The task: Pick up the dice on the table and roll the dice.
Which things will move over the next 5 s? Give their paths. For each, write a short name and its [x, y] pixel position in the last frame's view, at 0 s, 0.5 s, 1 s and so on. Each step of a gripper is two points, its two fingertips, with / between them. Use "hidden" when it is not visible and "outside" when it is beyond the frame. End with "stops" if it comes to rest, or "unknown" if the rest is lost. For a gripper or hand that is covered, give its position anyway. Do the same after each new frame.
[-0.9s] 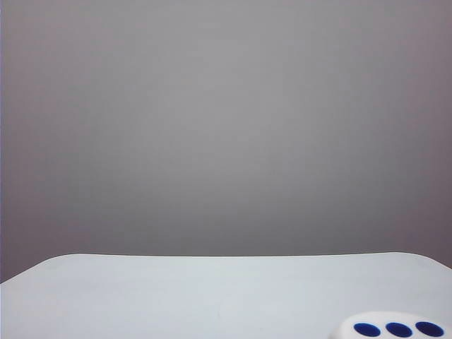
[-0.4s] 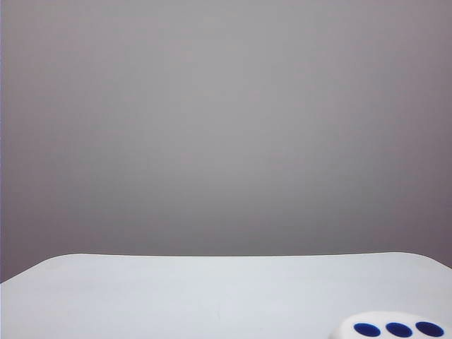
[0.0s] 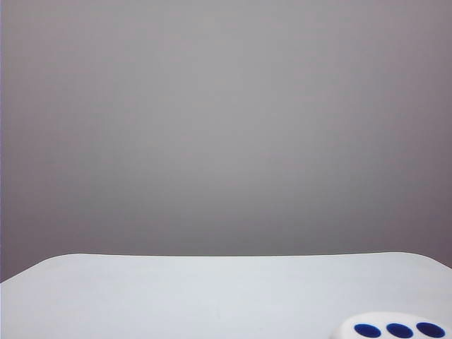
white dice with blue and red pips: [393, 331] [393, 331] [393, 331] [393, 331] [390, 330] [353, 294] [303, 202] [231, 224] [133, 259] [82, 272] [66, 284]
robot's left gripper: outside outside outside outside [9, 111]/[10, 110] [17, 103]/[21, 96] [31, 86]/[34, 80] [54, 50]/[58, 44] [54, 51]/[58, 45] outside outside
robot's right gripper: outside outside [419, 219]/[436, 231] [388, 277]/outside [391, 337]/outside [382, 333]/[391, 338] [305, 174]/[311, 178] outside/[289, 9] [267, 40]/[309, 61] [301, 95]/[307, 99] [287, 82]/[289, 86]

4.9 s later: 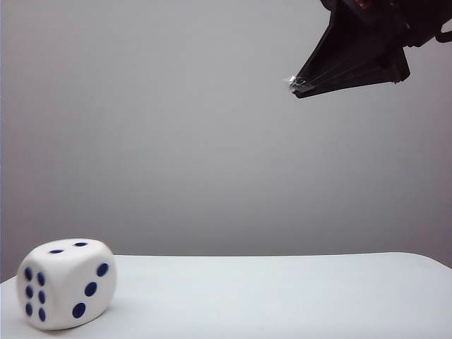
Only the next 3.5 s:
robot's right gripper: [286, 82]/[289, 85] [324, 32]/[324, 33] outside outside outside outside outside outside

